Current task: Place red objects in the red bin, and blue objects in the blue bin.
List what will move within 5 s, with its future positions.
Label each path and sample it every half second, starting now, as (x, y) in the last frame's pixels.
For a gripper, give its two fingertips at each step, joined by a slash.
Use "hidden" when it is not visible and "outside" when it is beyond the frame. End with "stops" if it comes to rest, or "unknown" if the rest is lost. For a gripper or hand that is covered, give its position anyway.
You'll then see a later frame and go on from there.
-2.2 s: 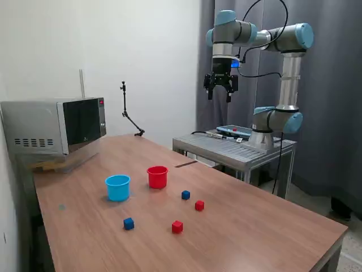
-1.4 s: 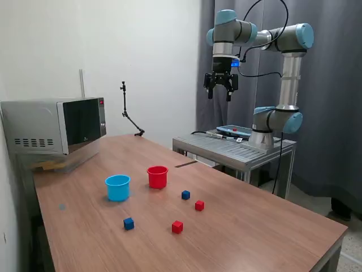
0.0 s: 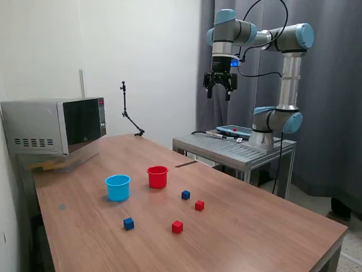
gripper: (211, 98)/(228, 100) (208, 96)/(225, 99) (207, 96)/(224, 98) (207, 96)/(224, 98) (207, 96)/(224, 98) (207, 97)/(223, 99) (200, 116)/(217, 119) (199, 140)/(217, 143) (201, 166)/(220, 169) (195, 174)/(213, 178) (188, 178)/(203, 184)

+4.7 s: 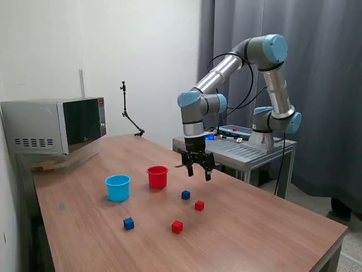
gripper: (192, 176)/(208, 180) (187, 180)/(201, 186) (186, 182)/(201, 187) (184, 182)/(200, 186) (180, 185)/(196, 189) (180, 190)/(196, 193) stops

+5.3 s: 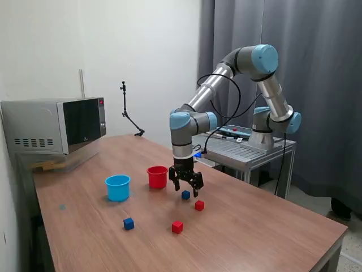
small blue cube: (186, 195) (186, 195) (186, 195) (186, 195) (185, 195) (184, 194) (172, 181) (157, 166) (144, 164) (137, 167) (127, 164)
gripper: (179, 190)/(196, 196) (179, 192)/(196, 198) (178, 192)/(195, 198) (178, 192)/(195, 198) (186, 198)/(186, 198) (186, 197)/(186, 197) (176, 184)/(176, 184) (158, 169)/(158, 169) (144, 167)/(144, 167) (137, 169)/(137, 169) (127, 167)/(127, 167)

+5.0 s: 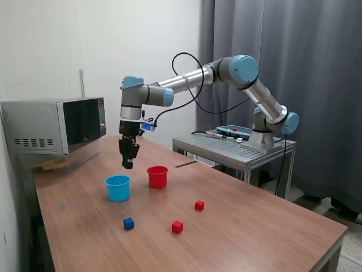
small blue cube: (127, 164) (123, 169) (120, 170) (119, 170) (118, 169) (119, 170) (119, 170) (120, 171) (120, 172) hidden hidden
gripper: (127, 167)/(127, 167) (122, 172)/(122, 172) (119, 174)/(119, 174) (118, 173)/(118, 173) (118, 173)/(118, 173) (118, 173)/(118, 173) (118, 173)/(118, 173) (120, 175)/(120, 175) (120, 175)/(120, 175) (117, 169)/(125, 175) (133, 176)/(144, 183)

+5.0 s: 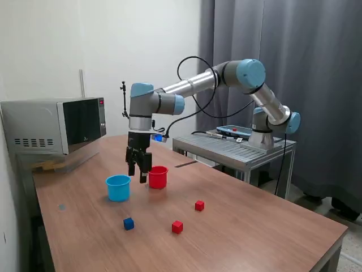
gripper: (133, 176)/(144, 183) (146, 181)/(158, 189) (142, 194)/(151, 204) (139, 203)/(150, 214) (135, 207)/(149, 217) (131, 208)/(145, 218) (129, 210)/(143, 221) (126, 214)/(139, 225) (121, 210)/(133, 221) (122, 212)/(134, 223) (125, 214)/(137, 225)

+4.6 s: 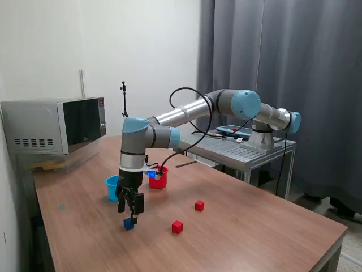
small blue cube: (128, 224) (128, 224) (128, 224) (128, 224) (128, 224) (128, 224) (128, 223) (127, 217) (125, 201) (124, 186) (122, 176)
gripper: (123, 212)/(134, 223) (125, 214)/(137, 226) (127, 216)/(139, 227) (127, 216)/(139, 228) (127, 216)/(139, 227) (130, 222)/(135, 226) (132, 225)/(132, 225) (125, 215)/(125, 215) (116, 183)/(116, 183) (125, 179)/(125, 179) (123, 176)/(123, 176)

